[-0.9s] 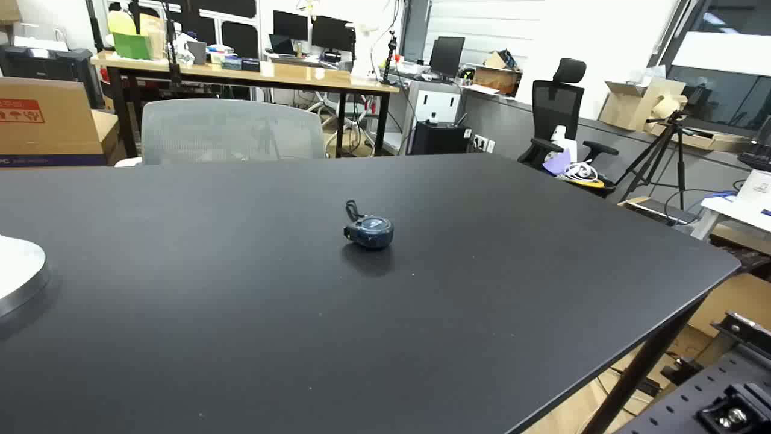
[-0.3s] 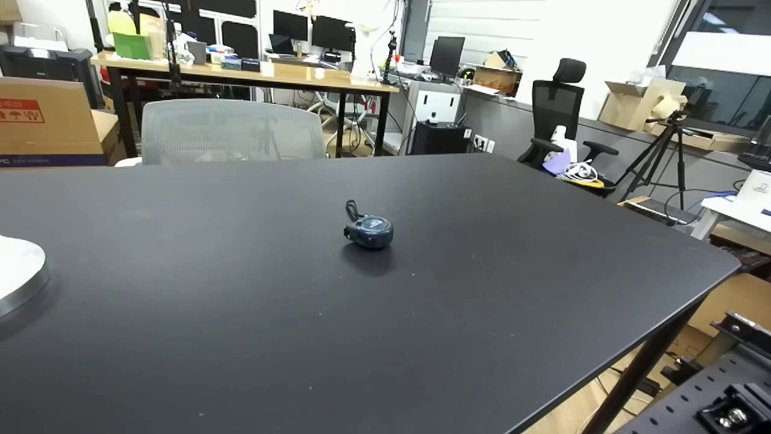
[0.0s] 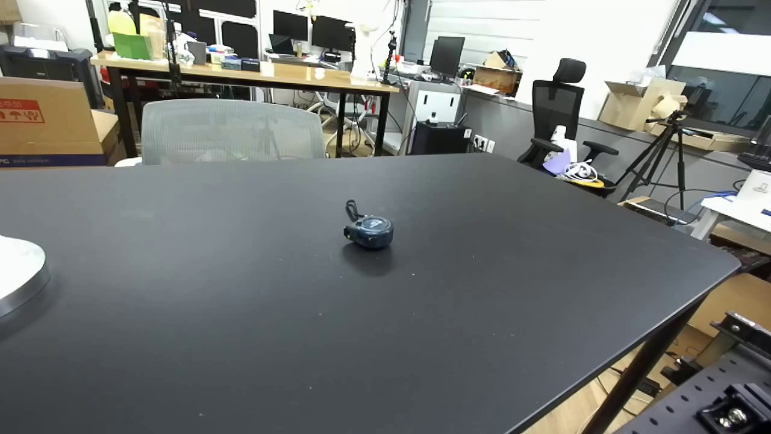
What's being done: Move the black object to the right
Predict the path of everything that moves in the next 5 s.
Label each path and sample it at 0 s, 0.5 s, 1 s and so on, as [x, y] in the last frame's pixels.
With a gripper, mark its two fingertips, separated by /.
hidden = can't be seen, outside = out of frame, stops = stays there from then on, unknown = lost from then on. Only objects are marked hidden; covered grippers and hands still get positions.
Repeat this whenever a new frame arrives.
gripper: outside outside [502, 27]/[472, 17] [436, 91]/[400, 89] [430, 101]/[394, 101] [427, 153]/[401, 166] [400, 182]/[374, 198] [390, 205]/[360, 219] [382, 213]/[349, 225] [382, 216]/[350, 229] [381, 223]/[356, 234]

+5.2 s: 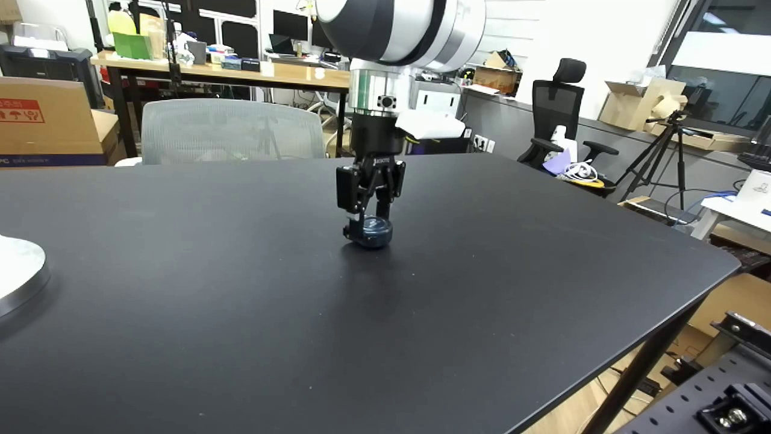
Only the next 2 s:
small dark round device with strap: [370, 230] [390, 223] [411, 215] [443, 219] [463, 228]
gripper: [379, 224]/[357, 234] [378, 216]/[354, 225] [412, 204]/[385, 211] [459, 216]/[431, 219] [479, 226]/[450, 229]

